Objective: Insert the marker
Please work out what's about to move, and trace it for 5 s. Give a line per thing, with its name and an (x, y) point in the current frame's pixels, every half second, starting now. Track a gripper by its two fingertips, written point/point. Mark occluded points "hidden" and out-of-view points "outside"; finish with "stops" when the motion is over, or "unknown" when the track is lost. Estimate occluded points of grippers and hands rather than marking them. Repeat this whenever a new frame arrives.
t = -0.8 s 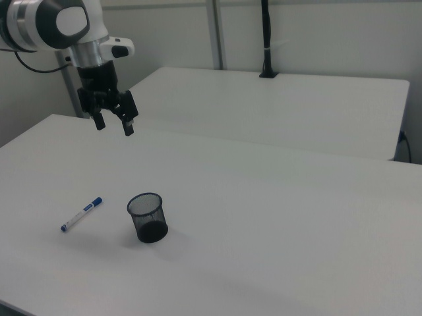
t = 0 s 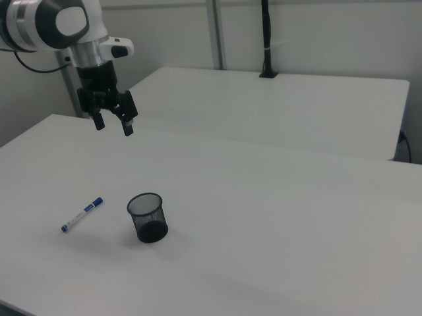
blue and white marker: (82, 215) (82, 215) (82, 215) (82, 215) (82, 215) (85, 210) (96, 194) (107, 179) (123, 184) (140, 190) (153, 195)
gripper: (129, 134)/(103, 129) (121, 147)/(95, 143) (113, 171)/(86, 168) (110, 194)/(85, 191) (107, 202)/(88, 199) (101, 209)/(87, 206) (98, 206)/(94, 205) (121, 167)/(117, 166) (152, 154)/(148, 153) (170, 177)/(166, 176) (169, 185)/(164, 183)

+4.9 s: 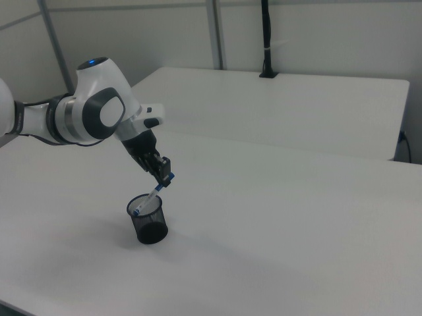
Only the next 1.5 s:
blue and white marker: (154, 194) (152, 200) (150, 205) (148, 211)
gripper: (168, 184)/(165, 183) (171, 182)/(160, 178) (162, 160)/(146, 155) (146, 136)/(126, 132)

